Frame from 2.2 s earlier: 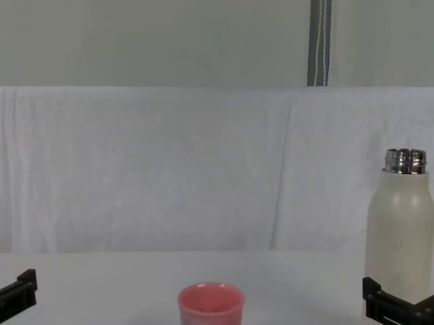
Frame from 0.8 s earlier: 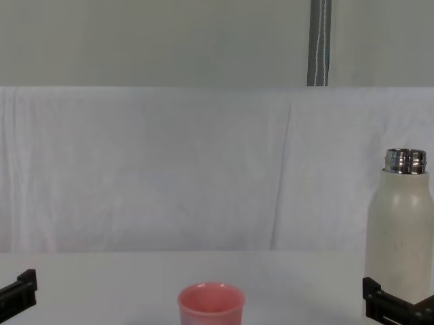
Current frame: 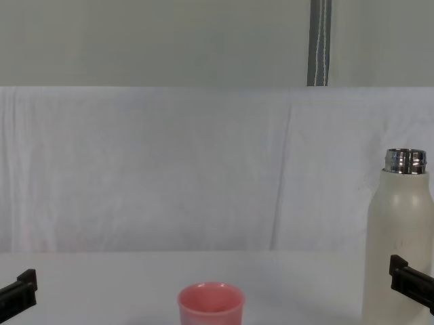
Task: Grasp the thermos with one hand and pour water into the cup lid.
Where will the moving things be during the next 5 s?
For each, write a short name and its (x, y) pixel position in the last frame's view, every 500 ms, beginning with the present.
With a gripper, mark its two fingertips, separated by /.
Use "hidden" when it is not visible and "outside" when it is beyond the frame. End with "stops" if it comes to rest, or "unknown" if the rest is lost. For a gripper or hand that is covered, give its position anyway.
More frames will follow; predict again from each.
cream thermos bottle: (399, 246) (399, 246) (399, 246) (398, 246) (397, 245) (398, 245) (400, 240) (399, 224) (388, 204) (362, 207) (328, 237)
robot's right gripper: (392, 256)/outside (384, 255)/outside (375, 254)/outside (366, 248)/(426, 247) (363, 238)/(422, 237) (363, 238)/(420, 237) (368, 234)/(425, 232) (369, 212)/(427, 206) (362, 200)/(418, 176) (326, 203)/(373, 161) (291, 253)/(326, 197)

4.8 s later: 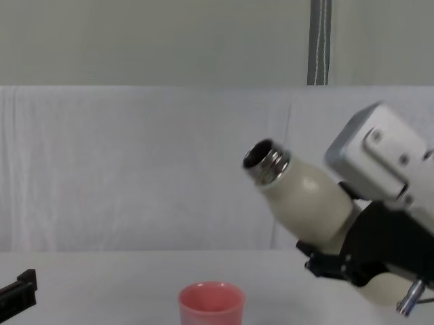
cream thermos bottle: (334, 228) (319, 249) (315, 259) (318, 255) (320, 253) (319, 253) (317, 245) (313, 251) (314, 254) (317, 248) (322, 239)
robot's right gripper: (300, 237)/(339, 186) (287, 267)/(317, 208) (285, 285)/(305, 223) (297, 277)/(311, 215) (295, 277)/(310, 215) (294, 277)/(309, 215) (294, 268)/(307, 206) (289, 276)/(300, 214) (292, 282)/(300, 220) (296, 275)/(302, 212) (302, 269)/(307, 206)

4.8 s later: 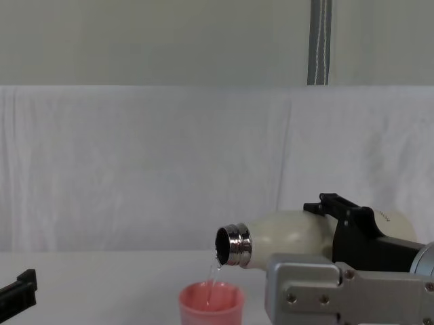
cream thermos bottle: (321, 241) (323, 237) (323, 231) (321, 228) (320, 226) (320, 225) (321, 224) (321, 223) (320, 229) (318, 235) (315, 238)
robot's right gripper: (301, 270)/(306, 207) (303, 267)/(308, 204) (302, 261)/(307, 198) (301, 256)/(305, 194) (300, 255)/(305, 192) (300, 254)/(305, 191) (302, 253)/(306, 190) (302, 252)/(306, 190) (300, 253)/(305, 190) (296, 260)/(308, 197) (288, 257)/(310, 197)

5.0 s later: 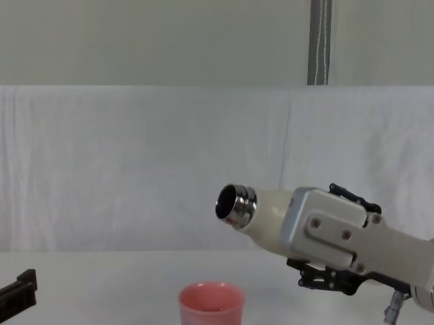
cream thermos bottle: (315, 238) (326, 234) (342, 234) (359, 228) (372, 228) (374, 227) (382, 223) (394, 232) (406, 240) (411, 242) (414, 242)
robot's right gripper: (288, 257)/(310, 197) (294, 247)/(327, 194) (310, 242)/(351, 197) (322, 229)/(372, 195) (339, 227)/(392, 199) (337, 226)/(390, 198) (347, 218)/(403, 199) (363, 222)/(419, 210) (373, 231)/(430, 225) (376, 237)/(432, 232) (377, 233)/(433, 229)

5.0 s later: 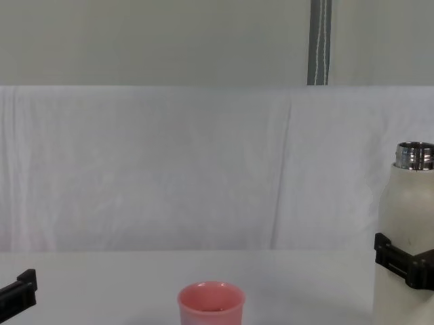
robot's right gripper: (377, 233)/(433, 229) (376, 230)/(432, 225) (374, 231)/(430, 227) (374, 233)/(430, 228) (375, 235)/(432, 231) (374, 236)/(433, 231) (374, 236)/(433, 231) (380, 238)/outside (391, 238)/outside (394, 258)/outside (382, 287)/outside

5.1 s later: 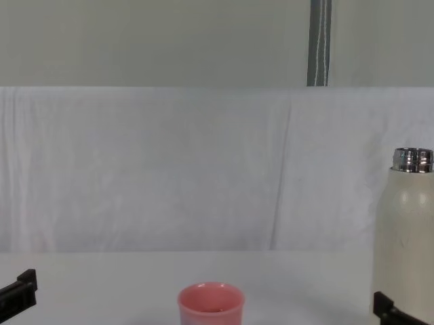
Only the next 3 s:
robot's right gripper: (376, 291)/outside (341, 309)/(407, 294) (321, 311)/(385, 296) (318, 307)/(379, 292) stops

